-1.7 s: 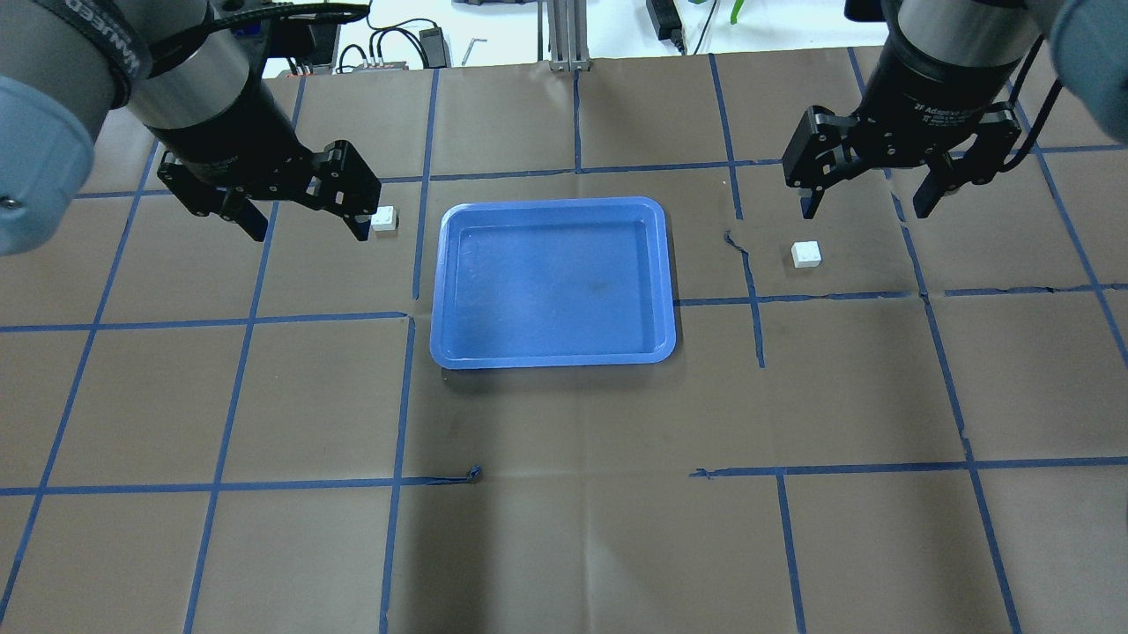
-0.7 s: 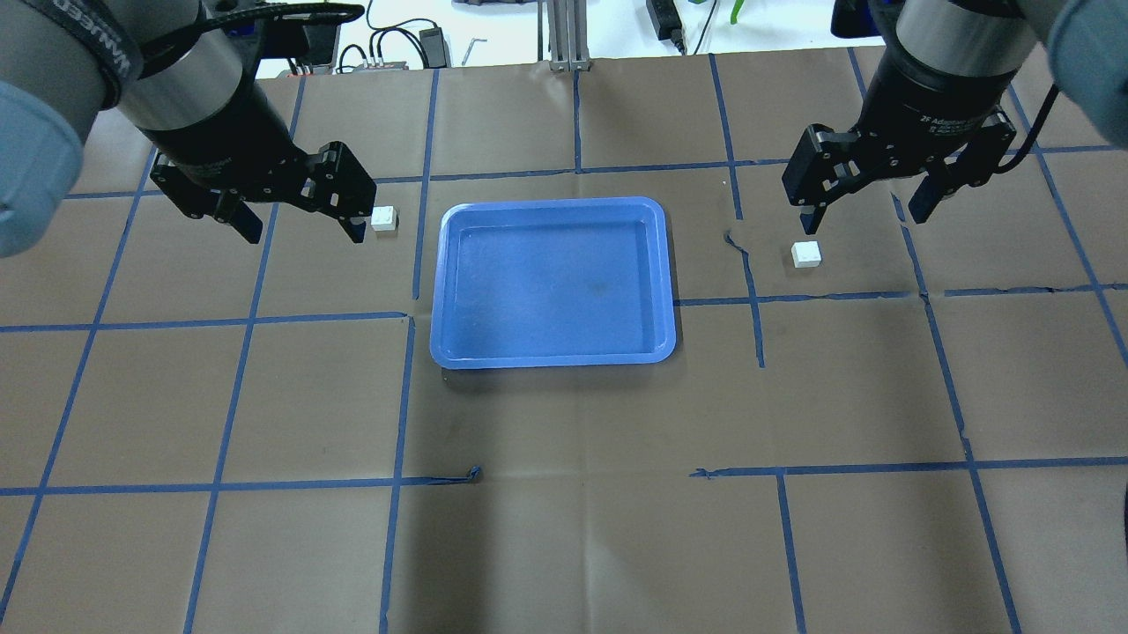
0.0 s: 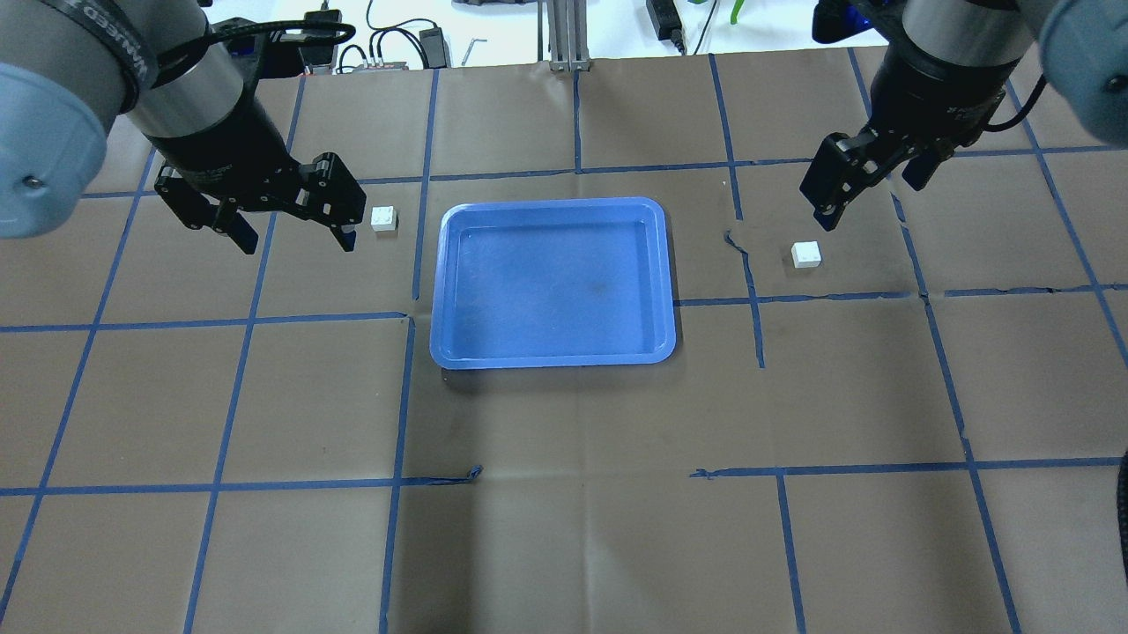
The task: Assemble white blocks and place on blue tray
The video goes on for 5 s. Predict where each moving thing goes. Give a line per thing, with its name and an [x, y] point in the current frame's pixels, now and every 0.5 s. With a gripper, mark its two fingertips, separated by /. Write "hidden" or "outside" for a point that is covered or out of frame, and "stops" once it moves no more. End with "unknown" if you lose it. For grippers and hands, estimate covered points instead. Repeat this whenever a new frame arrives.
robot's left gripper: [260, 245]/[349, 242] [286, 208]/[359, 202] [335, 203]/[395, 199] [352, 220]/[407, 217] [357, 218]/[409, 215] [366, 220]/[408, 217] [375, 219]/[396, 218] [369, 220]/[391, 221] [396, 243]/[415, 252] [468, 257]/[478, 275] [536, 273]/[540, 294]
robot's right gripper: [826, 223]/[907, 186] [895, 216]/[925, 155] [957, 185]/[940, 118] [917, 174]/[902, 111] [894, 204]/[879, 148] [855, 259]/[840, 207] [838, 281]/[823, 229] [825, 284]/[808, 233] [822, 283]/[806, 234] stops

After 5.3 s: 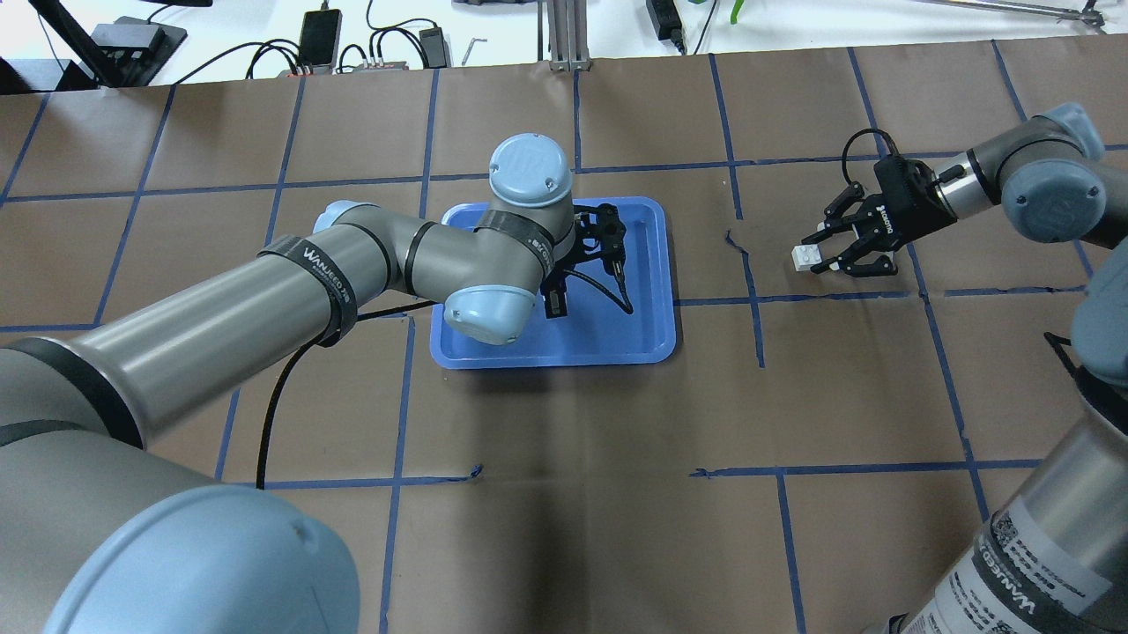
white block: [806, 257] [811, 245] [823, 220] [776, 232] [697, 243] [618, 254] [585, 268] [575, 285] [567, 297] stops
robot's left gripper: [553, 282]/[556, 303] [550, 283]/[552, 304] [547, 277]/[552, 313] [529, 256]/[537, 306] [457, 239]/[470, 297] [388, 237]/[406, 307] [354, 229]/[393, 292] [317, 230]/[401, 254] [311, 227]/[405, 227] [310, 226]/[405, 225] [297, 224]/[394, 218]
robot's right gripper: [814, 270]/[805, 243] [817, 257]/[810, 237] [827, 232]/[822, 211] [786, 243]/[783, 221] [704, 250]/[704, 228] [609, 258]/[612, 237] [585, 282]/[587, 261] [575, 300]/[577, 279] [567, 306]/[569, 285] stops

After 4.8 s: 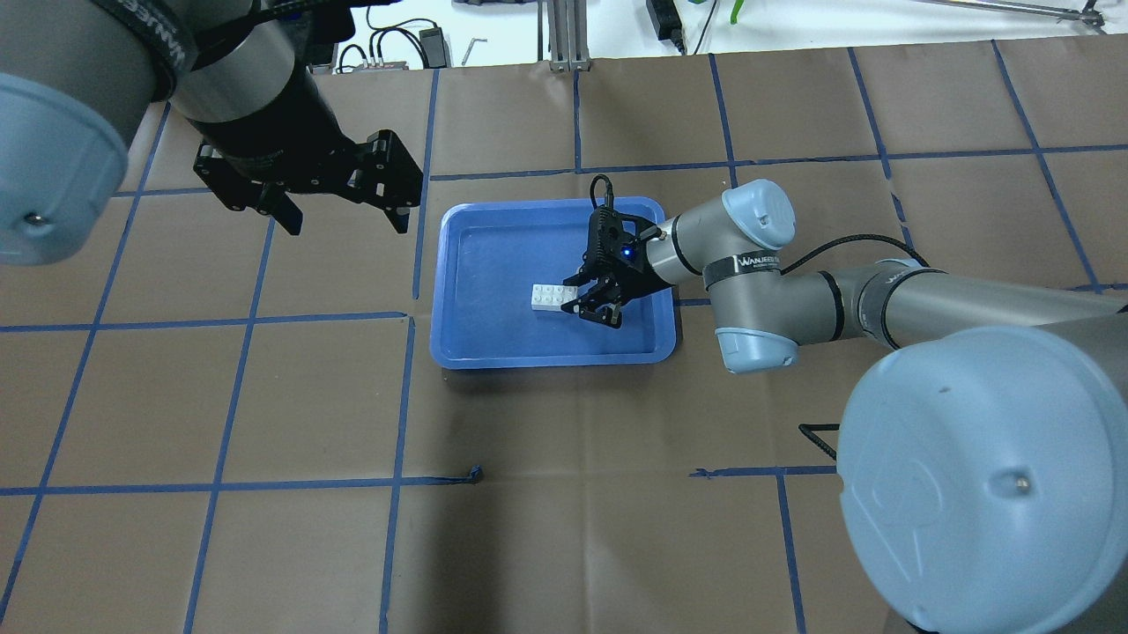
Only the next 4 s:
robot's left gripper: [304, 226]/[400, 223] [279, 218]/[376, 207] [266, 210]/[364, 204] stops
robot's right gripper: [567, 307]/[568, 286] [567, 308]/[569, 287] [567, 309]/[569, 286] [567, 313]/[571, 277] [572, 278]/[586, 227] [617, 225]/[647, 179] [693, 220]/[748, 191] [762, 238]/[844, 229] [787, 223]/[884, 221]

